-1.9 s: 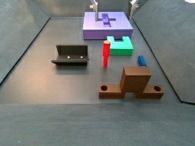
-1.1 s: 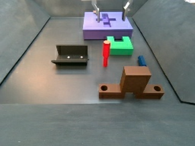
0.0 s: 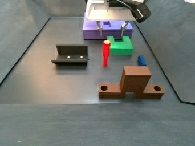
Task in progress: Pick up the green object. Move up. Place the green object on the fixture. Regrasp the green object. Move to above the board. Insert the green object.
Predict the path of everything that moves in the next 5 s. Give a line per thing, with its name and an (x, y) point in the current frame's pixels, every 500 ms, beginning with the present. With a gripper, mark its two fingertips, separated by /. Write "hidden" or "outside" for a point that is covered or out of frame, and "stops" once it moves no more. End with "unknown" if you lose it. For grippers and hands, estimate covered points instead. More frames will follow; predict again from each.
green U-shaped block: (120, 45) (120, 45) (120, 45) (120, 45) (121, 45) (119, 44) (119, 39) (120, 35) (117, 28) (102, 13) (89, 8)
gripper: (101, 35)/(120, 35) (96, 39)/(114, 39) (99, 41)/(117, 40) (101, 42)/(119, 42) (107, 43)/(114, 42) (104, 42)/(112, 42) (104, 43)/(112, 43) (103, 41)/(111, 41) (103, 28)/(112, 28) (87, 10)/(97, 10) (75, 3)/(84, 4)

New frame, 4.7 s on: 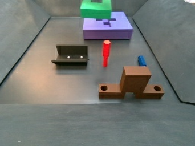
green U-shaped block: (96, 7) (85, 8) (74, 11) (70, 20) (68, 21) (69, 29) (69, 39) (69, 46) stops
gripper: (82, 5)/(91, 6) (70, 3)/(80, 4) (60, 6)/(70, 7) (57, 13)/(67, 14) (53, 13)/(63, 13) (52, 22)/(63, 21) (52, 28)/(63, 28) (54, 37)/(64, 37) (55, 39)/(65, 39) (44, 28)/(67, 28) (37, 12)/(62, 13)

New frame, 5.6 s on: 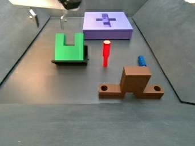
green U-shaped block: (69, 48) (69, 48) (69, 48) (69, 48) (69, 48) (69, 48) (69, 48) (69, 47) (69, 45) (69, 43) (67, 30)
gripper: (37, 25)/(61, 27) (36, 24)/(60, 27) (40, 24)/(64, 25) (48, 33)/(71, 31) (52, 35)/(75, 31) (41, 36)/(65, 34) (46, 45)/(68, 42) (53, 46)/(63, 44) (54, 44)/(63, 43) (53, 43)/(63, 42) (54, 40)/(63, 38)

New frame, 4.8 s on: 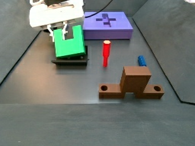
green U-shaped block: (69, 42) (63, 11) hidden hidden hidden hidden hidden (102, 0) (101, 1) (102, 4) (103, 6)
gripper: (54, 42)/(64, 40) (45, 13)/(56, 11) outside outside outside outside outside outside outside outside/(98, 0) (91, 4)/(99, 4)

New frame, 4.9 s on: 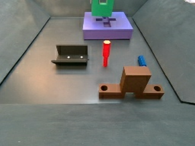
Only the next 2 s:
green U-shaped block: (103, 6) (105, 8) (104, 9) (107, 10) (108, 11)
gripper: (90, 2)/(98, 3) (94, 5)/(101, 5) (91, 5)/(99, 6) (95, 6)/(103, 7) (96, 7)/(104, 8)

